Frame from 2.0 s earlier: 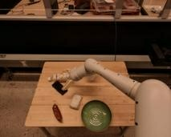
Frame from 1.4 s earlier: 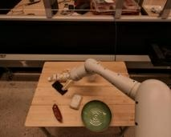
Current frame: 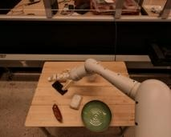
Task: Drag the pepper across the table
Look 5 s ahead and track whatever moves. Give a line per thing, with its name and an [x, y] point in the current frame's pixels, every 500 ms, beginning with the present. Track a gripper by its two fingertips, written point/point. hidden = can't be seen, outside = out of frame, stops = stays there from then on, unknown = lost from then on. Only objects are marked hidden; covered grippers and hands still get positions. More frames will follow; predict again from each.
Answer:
robot's right gripper: [63, 87]/[62, 72] [63, 88]/[62, 72] [62, 96]/[53, 81] [63, 99]/[51, 85] [64, 97]/[48, 88] [64, 97]/[46, 90] [64, 96]/[45, 96] [62, 99]/[44, 108] [61, 100]/[44, 112] [58, 106]/[39, 111] [61, 107]/[43, 110]

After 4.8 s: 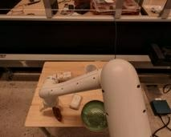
red pepper: [57, 113] [57, 113] [56, 113] [55, 114] [56, 113] [56, 111] [61, 107] [67, 102] [73, 98] [77, 96] [82, 94]
white sponge: [76, 102] [76, 102] [76, 102] [76, 102] [76, 102] [76, 102] [77, 101] [78, 101] [81, 101] [85, 100] [89, 99]
robot's right gripper: [60, 107]/[41, 111] [62, 106]/[43, 110] [62, 105]/[44, 112] [59, 109]/[48, 113] [59, 108]/[49, 112] [60, 106]/[50, 109] [66, 100]/[56, 101] [72, 97]/[63, 98] [78, 94]/[69, 94] [83, 93]/[75, 92] [89, 93]/[81, 91]

